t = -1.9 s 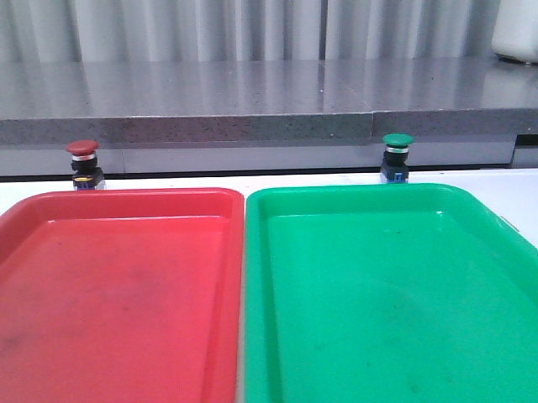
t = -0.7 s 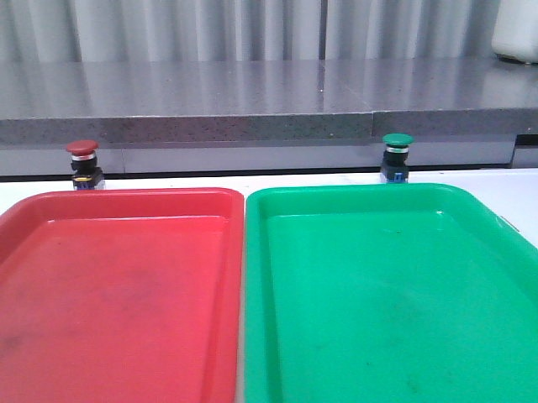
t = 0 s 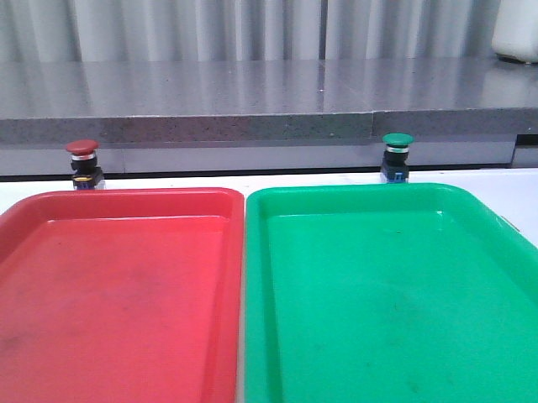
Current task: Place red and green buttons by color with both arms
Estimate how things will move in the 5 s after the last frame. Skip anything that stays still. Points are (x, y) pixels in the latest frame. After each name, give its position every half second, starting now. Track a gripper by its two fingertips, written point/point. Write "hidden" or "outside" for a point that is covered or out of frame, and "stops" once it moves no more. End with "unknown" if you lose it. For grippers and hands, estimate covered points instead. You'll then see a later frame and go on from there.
red push button: (85, 166) (85, 166) (85, 166) (85, 166) (85, 166) (85, 166) (85, 166) (80, 149) (45, 132) (76, 228) (76, 244)
left gripper: outside outside outside outside (0, 98)/(77, 103) (18, 117)/(83, 122) (47, 148)/(92, 152) (58, 144)/(90, 149) (16, 128)/(54, 135) (39, 226)/(85, 235) (38, 219)/(104, 228)

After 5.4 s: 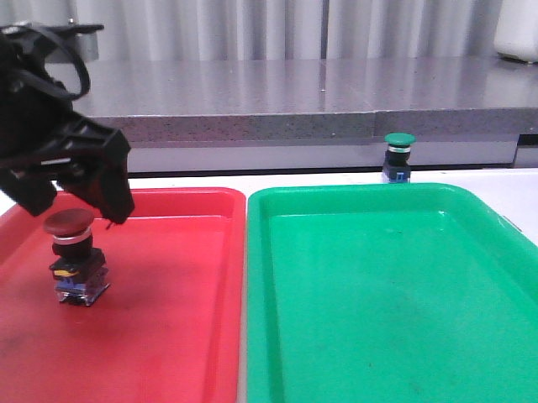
green push button: (397, 160) (397, 160) (397, 160) (397, 160) (397, 160) (397, 160) (397, 160) (398, 159) (399, 158) (402, 166) (407, 178)
right gripper: outside outside outside outside outside outside (398, 96)/(460, 79) (393, 123)/(448, 110) (387, 155)/(433, 147) (388, 176)/(429, 167) (393, 189)/(430, 176)

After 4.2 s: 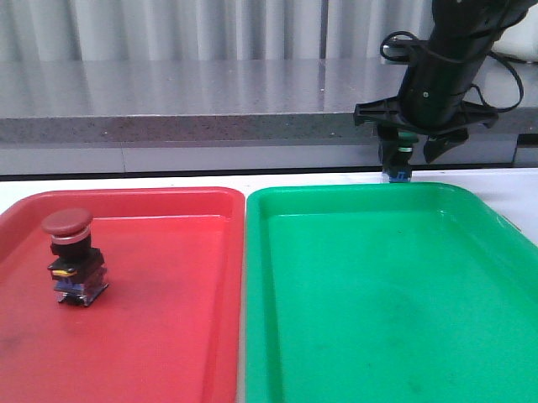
green push button: (399, 158) (404, 171) (408, 183) (411, 197) (409, 215) (408, 234) (406, 248) stops
right gripper: (384, 168)/(428, 161) (390, 181)/(429, 170) (396, 194)/(430, 179) (407, 196)/(439, 178) (437, 160)/(475, 140) (468, 124)/(510, 103) (491, 97)/(536, 74) outside outside outside outside

